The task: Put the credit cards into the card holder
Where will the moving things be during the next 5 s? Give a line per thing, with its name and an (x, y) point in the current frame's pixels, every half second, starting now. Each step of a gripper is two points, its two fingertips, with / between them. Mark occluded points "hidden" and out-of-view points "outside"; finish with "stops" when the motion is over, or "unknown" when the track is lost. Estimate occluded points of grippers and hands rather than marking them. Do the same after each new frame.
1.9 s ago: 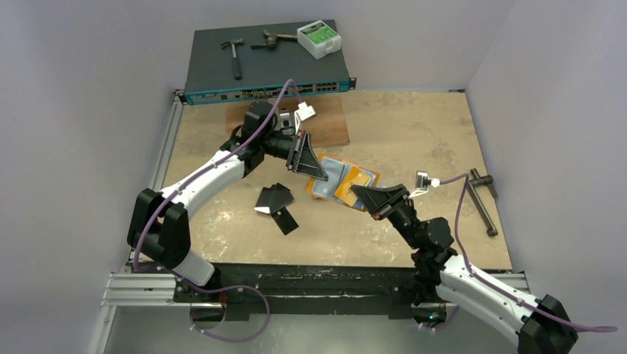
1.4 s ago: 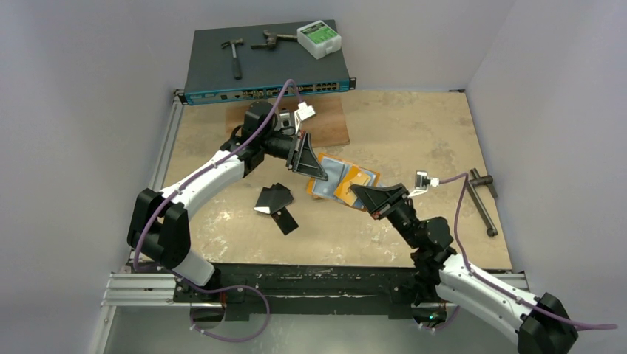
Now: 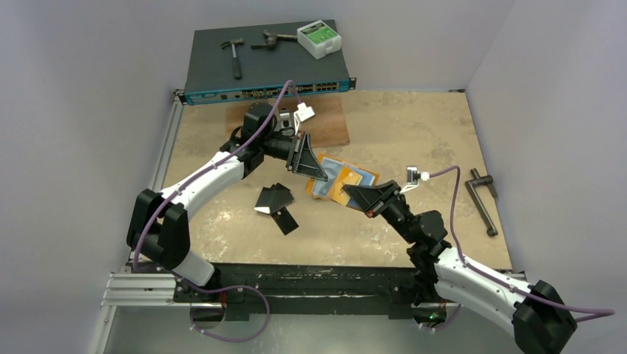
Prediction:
orange card holder with blue pockets: (342, 182) (342, 183) (342, 185) (341, 185) (339, 186) (338, 187) (335, 193) (335, 213) (335, 228) stops
gold credit card: (346, 186) (343, 186) (341, 187) (339, 187) (337, 187) (336, 188) (336, 192) (334, 211) (332, 227) stops
robot's left gripper: (328, 177)/(328, 177) (326, 180)/(326, 180) (327, 179)/(327, 179) (329, 178)/(329, 179) (330, 179)/(330, 180) (330, 179)/(330, 179) (326, 185)/(326, 185) (329, 209)/(329, 208) (323, 221)/(328, 218) (316, 212)/(324, 212) (306, 204)/(309, 209)
robot's right gripper: (344, 186)/(344, 185) (341, 187)/(342, 187) (339, 187)/(340, 186) (339, 185)/(340, 185) (336, 184)/(336, 184) (335, 184)/(335, 184) (334, 193)/(344, 191) (334, 212)/(350, 213) (339, 221)/(355, 224) (333, 228)/(351, 232) (329, 224)/(346, 227)

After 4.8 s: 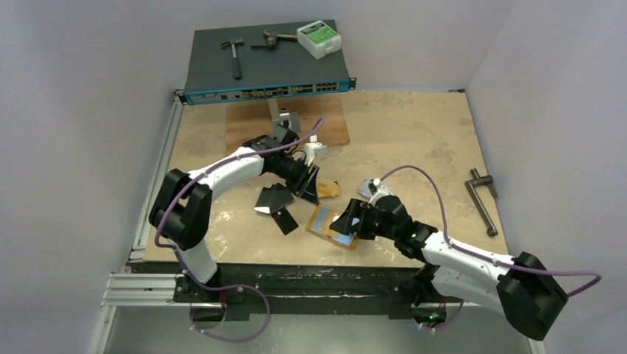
orange card holder with blue pockets: (333, 227) (333, 227) (333, 227) (340, 228) (343, 227) stops
robot's left gripper: (314, 199)/(318, 203) (304, 208)/(306, 215) (306, 211)/(306, 216) (312, 221)/(313, 225) (321, 231)/(322, 235) (315, 228)/(316, 233) (315, 228)/(316, 233) (316, 229)/(317, 234) stops
robot's right gripper: (330, 226)/(348, 229) (334, 225)/(347, 228) (337, 224)/(347, 226) (346, 235)/(355, 238) (347, 224)/(359, 227) (352, 222)/(367, 226) (338, 216)/(354, 219) (339, 217)/(347, 219) (348, 219)/(349, 219) (350, 217)/(352, 218) (352, 223)/(354, 224)

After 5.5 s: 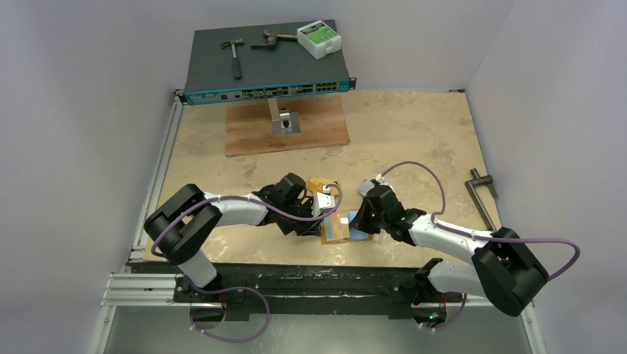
robot's left gripper: (321, 229)/(321, 234) (321, 229)/(321, 234) (321, 229)/(321, 234) (321, 230)/(321, 234) (320, 230)/(321, 234) (320, 230)/(321, 234) (320, 230)/(321, 234) (319, 230)/(320, 235) (315, 188)/(317, 204) (335, 147)/(339, 175) (347, 159)/(356, 182)
robot's right gripper: (349, 225)/(350, 225) (343, 226)/(345, 226) (341, 228)/(342, 228) (341, 229)/(348, 230) (344, 230)/(345, 231) (346, 236)/(347, 237) (346, 238)/(347, 238) (340, 230)/(346, 232) (375, 178)/(393, 189) (377, 186)/(397, 198) (380, 189)/(394, 197)

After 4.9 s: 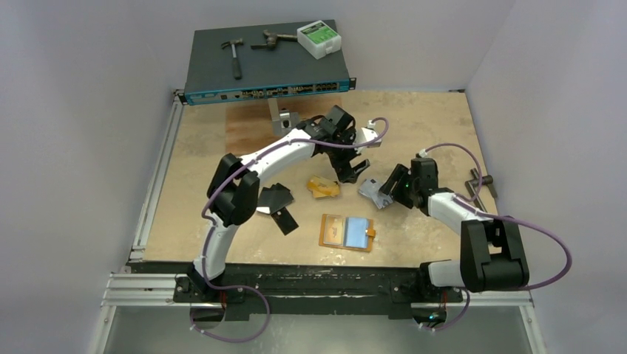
silver credit card: (375, 192) (376, 196) (377, 199) (378, 201) (377, 201) (377, 198) (375, 192) (373, 186) (354, 185) (340, 187) (341, 184)
silver card with black stripe: (375, 192) (376, 194) (376, 197) (377, 198) (377, 198) (377, 195) (376, 189) (373, 183) (354, 181) (340, 183) (340, 180)
robot's left gripper: (347, 159)/(356, 182) (355, 168)/(365, 190) (359, 164)/(370, 186) (358, 169)/(368, 192) (358, 170)/(368, 192) (358, 168)/(368, 190) (351, 168)/(360, 190) (343, 163)/(344, 188) (343, 149)/(342, 174) (344, 158)/(334, 182) (338, 176)/(331, 189)
robot's right gripper: (380, 189)/(394, 197) (382, 191)/(394, 199) (382, 197)/(395, 206) (381, 202)/(392, 212) (384, 204)/(388, 207) (387, 205)/(388, 206) (385, 200)/(386, 201) (378, 185)/(379, 185) (360, 184)/(361, 184) (352, 185)/(353, 185) (349, 182)/(349, 181)

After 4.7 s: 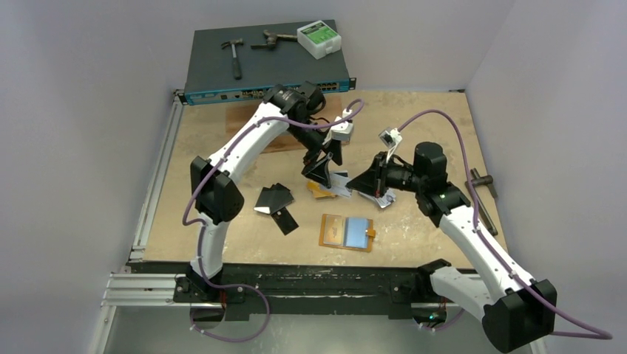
silver credit card: (339, 186) (343, 182) (348, 177) (355, 165) (363, 152) (368, 151) (369, 154) (366, 160) (365, 162) stops
silver card with black stripe: (338, 182) (341, 178) (346, 174) (352, 161) (357, 149) (362, 147) (363, 149) (361, 154) (360, 157) stops
robot's left gripper: (342, 164)/(332, 186) (333, 184)/(332, 185) (338, 183)/(338, 184) (353, 166)/(353, 166) (356, 162)/(356, 163) (359, 166)/(359, 167) (349, 162)/(350, 163) (347, 158)/(348, 161) (345, 167)/(345, 167) stops
robot's right gripper: (348, 183)/(349, 183) (350, 179)/(351, 179) (352, 177)/(364, 166) (363, 182)/(376, 177) (362, 155)/(367, 152) (369, 151)/(369, 150) (372, 152)/(373, 152) (368, 159)/(368, 159) stops

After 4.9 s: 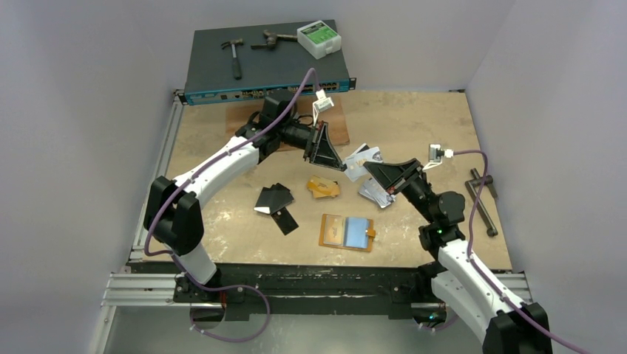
silver credit card: (363, 163) (362, 171) (362, 176) (358, 180) (357, 181) (357, 183) (357, 190) (358, 197) (361, 200) (364, 205) (371, 215)
silver card with black stripe: (358, 158) (360, 164) (360, 170) (355, 174) (354, 174) (354, 174) (362, 173) (370, 173) (373, 182) (374, 190) (369, 196)
robot's left gripper: (344, 166)/(344, 167) (343, 164)/(343, 164) (344, 155)/(344, 155) (348, 164)/(350, 169) (349, 171)/(349, 171) (352, 167)/(352, 167) (358, 163)/(359, 163) (376, 155)/(376, 155) (382, 165)/(382, 165) (382, 178)/(382, 178) (377, 180)/(379, 181)
robot's right gripper: (366, 162)/(366, 162) (368, 170)/(368, 169) (367, 176)/(367, 176) (361, 180)/(361, 180) (360, 179)/(360, 179) (360, 182)/(360, 182) (360, 186)/(360, 186) (358, 200)/(358, 200) (360, 207)/(360, 207) (366, 206)/(367, 206) (376, 215)/(377, 216)

